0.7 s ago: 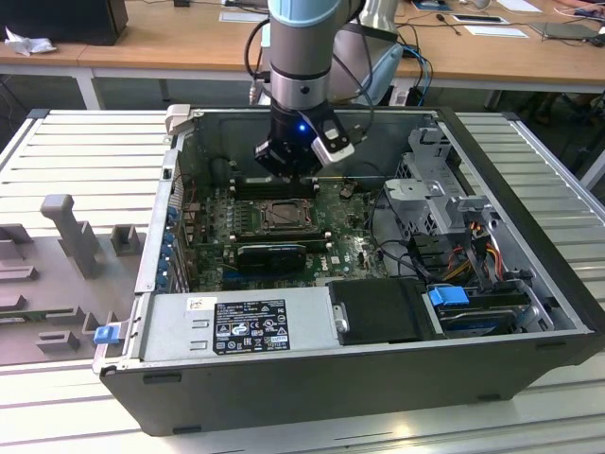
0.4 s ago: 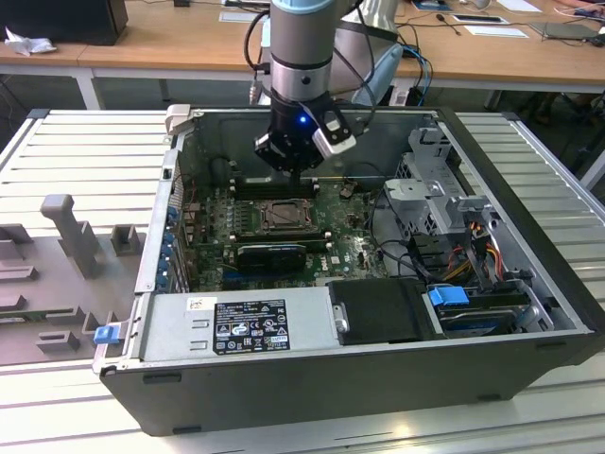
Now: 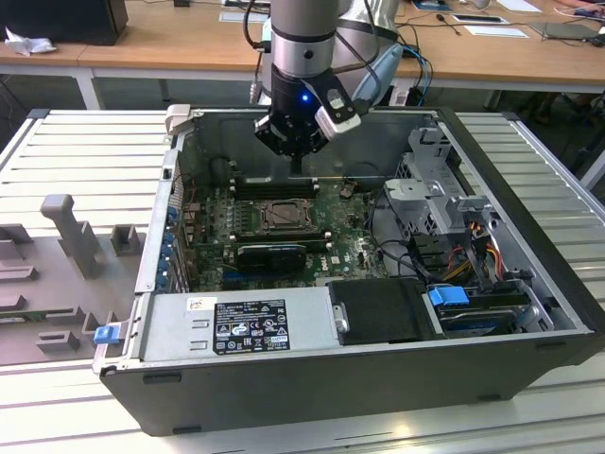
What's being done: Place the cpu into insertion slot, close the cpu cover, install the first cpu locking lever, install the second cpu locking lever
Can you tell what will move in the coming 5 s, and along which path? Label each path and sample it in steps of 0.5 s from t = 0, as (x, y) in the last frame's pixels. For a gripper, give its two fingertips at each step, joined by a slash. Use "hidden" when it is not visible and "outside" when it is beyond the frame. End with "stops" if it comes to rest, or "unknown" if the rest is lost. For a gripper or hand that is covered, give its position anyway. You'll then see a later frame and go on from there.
metal cpu locking lever: (292, 196) (292, 196) (292, 196) (291, 199) (289, 205) (285, 212) (282, 216) (281, 219) (279, 221) (278, 224) (276, 226)
gripper: (295, 175)/(295, 175) (297, 181)/(296, 181) (297, 191)/(296, 191) (295, 207)/(295, 207) (289, 215)/(289, 215) (281, 219)/(280, 219) (276, 220)/(276, 220) (276, 225)/(276, 225) (274, 228)/(274, 228) (267, 227)/(267, 227) (264, 226)/(263, 226)

